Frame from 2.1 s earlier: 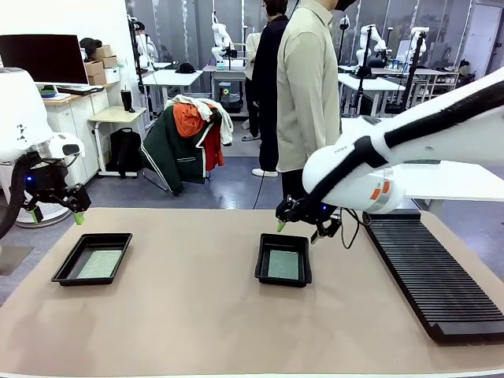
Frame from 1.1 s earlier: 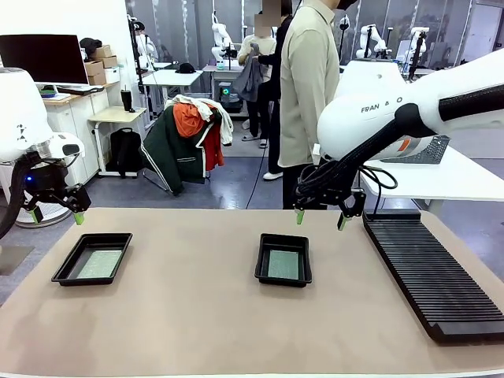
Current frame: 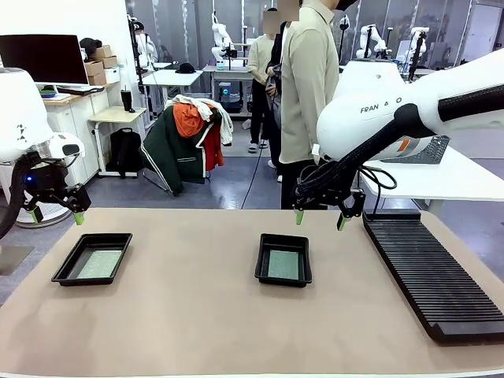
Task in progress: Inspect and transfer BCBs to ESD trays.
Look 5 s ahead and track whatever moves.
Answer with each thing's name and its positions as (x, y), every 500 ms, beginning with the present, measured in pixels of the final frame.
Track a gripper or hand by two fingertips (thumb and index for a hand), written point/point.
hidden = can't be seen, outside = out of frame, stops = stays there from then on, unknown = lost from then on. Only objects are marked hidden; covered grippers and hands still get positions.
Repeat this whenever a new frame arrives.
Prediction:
robot's left gripper: (78, 223)/(41, 221) (79, 223)/(42, 221) (115, 222)/(78, 219) (175, 226)/(139, 223) (224, 230)/(188, 227) (254, 240)/(219, 235) (268, 250)/(236, 244) (274, 254)/(242, 249) (272, 255)/(247, 252) (266, 256)/(251, 254) (262, 256)/(254, 255)
robot's right gripper: (337, 229)/(299, 222) (337, 228)/(299, 221) (354, 224)/(318, 210) (377, 231)/(345, 213) (384, 234)/(354, 216) stops

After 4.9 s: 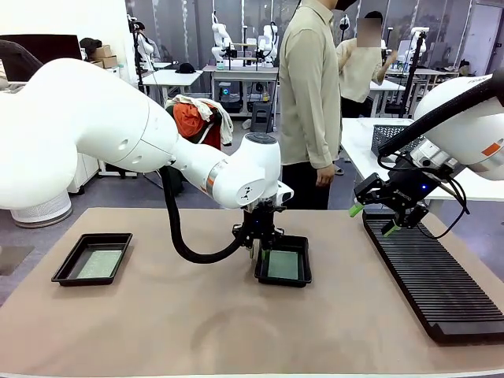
black ESD tray with green circuit board: (283, 260) (281, 260) (279, 258) (269, 255) (254, 252) (238, 249) (212, 249) (189, 250) (174, 252) (168, 254) (163, 254)
human hand: (331, 183)/(322, 186) (332, 184)/(323, 188) (333, 186)/(324, 190) (333, 188)/(325, 192) (334, 190)/(325, 194) (334, 192)/(325, 196) (334, 192)/(326, 196) (335, 192)/(326, 196) (335, 192)/(326, 196) (332, 193)/(323, 197) (331, 194)/(322, 197)
robot's left gripper: (262, 256)/(254, 255) (259, 257)/(257, 257) (259, 253)/(258, 253) (253, 249)/(252, 249) (241, 249)/(240, 250) (221, 247)/(220, 247) (192, 247)/(191, 247) (169, 249)/(168, 249) (155, 250)/(154, 250) (148, 253)/(147, 253) (146, 252)/(139, 253)

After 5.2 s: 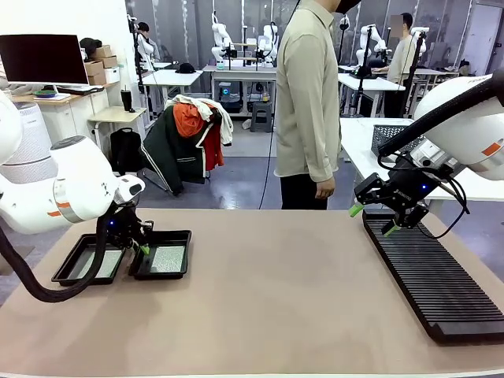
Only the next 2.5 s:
robot's left gripper: (147, 252)/(138, 254) (152, 240)/(127, 243) (150, 224)/(115, 225) (143, 221)/(105, 221) stops

